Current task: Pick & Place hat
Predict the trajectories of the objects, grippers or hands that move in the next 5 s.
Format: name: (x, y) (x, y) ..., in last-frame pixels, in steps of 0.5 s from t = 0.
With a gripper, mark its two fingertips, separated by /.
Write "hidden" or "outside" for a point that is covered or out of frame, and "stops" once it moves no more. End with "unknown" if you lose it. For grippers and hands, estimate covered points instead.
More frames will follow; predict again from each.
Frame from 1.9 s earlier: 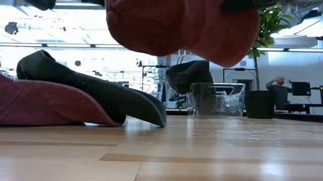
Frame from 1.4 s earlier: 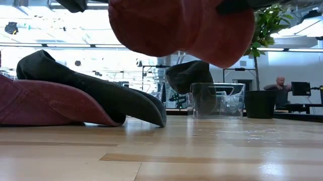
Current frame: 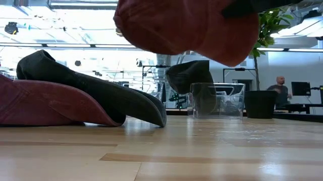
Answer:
red baseball cap: (189, 24) (206, 12) (218, 3) (211, 7) (205, 11) (202, 11) (202, 9) (202, 6) (184, 24) (164, 42) (143, 32)
robot's right gripper: (224, 17)/(224, 17) outside outside outside outside outside outside outside outside outside/(215, 4) outside

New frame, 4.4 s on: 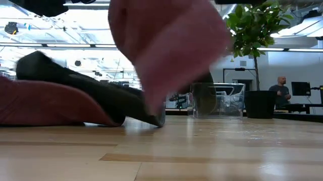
red baseball cap: (167, 43) (154, 38) (101, 10) (125, 19) (132, 30) (133, 46) (136, 63) (136, 72) (134, 68) (127, 71) (125, 71)
robot's left gripper: outside outside outside outside (121, 2)/(121, 3) (122, 29)/(122, 29) (127, 47)/(127, 47) (125, 53)/(125, 53) (122, 45)/(122, 45) (112, 49)/(112, 49) (106, 48)/(105, 47)
robot's right gripper: outside/(215, 2) outside outside/(222, 1) outside/(220, 3) outside/(220, 2) (220, 2)/(214, 9) (217, 30)/(213, 33) (224, 26)/(217, 31) stops

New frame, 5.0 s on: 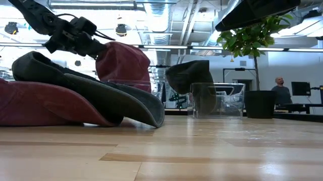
red baseball cap: (125, 71) (126, 72) (126, 72) (126, 72) (126, 71) (129, 74) (131, 69) (133, 71) (133, 73) (128, 75) (124, 76)
robot's left gripper: (106, 48)/(105, 47) (107, 50)/(107, 50) (107, 50)/(107, 50) (107, 50)/(107, 50) (107, 49)/(107, 49) (112, 53)/(112, 53) (124, 43)/(124, 43) (128, 40)/(128, 40) (133, 53)/(133, 54) (128, 49)/(127, 49) (119, 54)/(118, 54)
robot's right gripper: (224, 26)/(217, 31) (193, 17)/(195, 26) (162, 19)/(166, 20) (154, 28)/(155, 31) (135, 45)/(136, 46) (134, 52)/(134, 53) (132, 46)/(132, 46) (132, 45)/(132, 45) (132, 58)/(132, 58) (124, 57)/(124, 57) (119, 55)/(119, 55)

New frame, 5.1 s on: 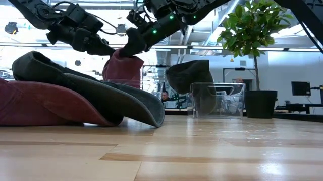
red baseball cap: (123, 76) (122, 78) (122, 79) (122, 78) (130, 77) (150, 88) stops
robot's left gripper: (118, 54)/(117, 54) (115, 60)/(115, 60) (114, 62)/(114, 62) (110, 57)/(108, 57) (107, 55)/(105, 53) (107, 55)/(105, 53) (119, 43)/(117, 42) (139, 41)/(140, 41) (146, 55)/(146, 56) (153, 67)/(152, 68) (158, 73)/(158, 73)
robot's right gripper: (118, 54)/(118, 54) (116, 53)/(116, 53) (117, 57)/(121, 56) (116, 50)/(120, 48) (118, 42)/(121, 41) (126, 42)/(129, 40) (160, 4)/(164, 8) (193, 25)/(195, 29) (230, 45)/(225, 47) (262, 31)/(248, 37) (266, 24)/(250, 31)

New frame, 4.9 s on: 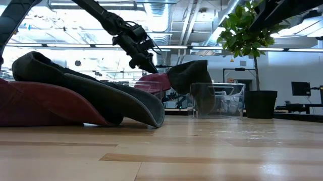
red baseball cap: (150, 88) (150, 88) (150, 88) (150, 88) (150, 89) (150, 89) (148, 85) (147, 80) (145, 75) (135, 80) (128, 81)
robot's left gripper: (157, 73)/(157, 74) (160, 70)/(160, 70) (158, 71)/(159, 69) (159, 72)/(161, 69) (156, 78)/(157, 76) (156, 77)/(156, 77) (157, 78)/(157, 78) (157, 77)/(157, 77) (145, 60)/(145, 60) (132, 68)/(132, 68) (128, 66)/(128, 66)

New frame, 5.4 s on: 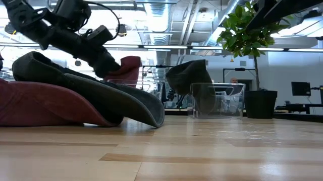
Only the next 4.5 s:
red baseball cap: (123, 80) (123, 79) (121, 79) (119, 78) (124, 73) (135, 67) (140, 79) (132, 83) (124, 85) (119, 84)
robot's left gripper: (121, 69)/(121, 69) (121, 65)/(121, 65) (116, 62)/(116, 62) (111, 61)/(111, 61) (118, 51)/(118, 51) (133, 44)/(133, 44) (143, 61)/(143, 61) (127, 67)/(127, 67) (120, 76)/(120, 76) (112, 72)/(112, 72)
robot's right gripper: (265, 22)/(249, 29) (263, 18)/(247, 25) (263, 16)/(246, 24) (262, 16)/(246, 24) (231, 20)/(225, 25) (227, 26)/(222, 31) (228, 30)/(223, 35) (222, 34)/(218, 38) (201, 48)/(201, 51) (184, 53)/(184, 55)

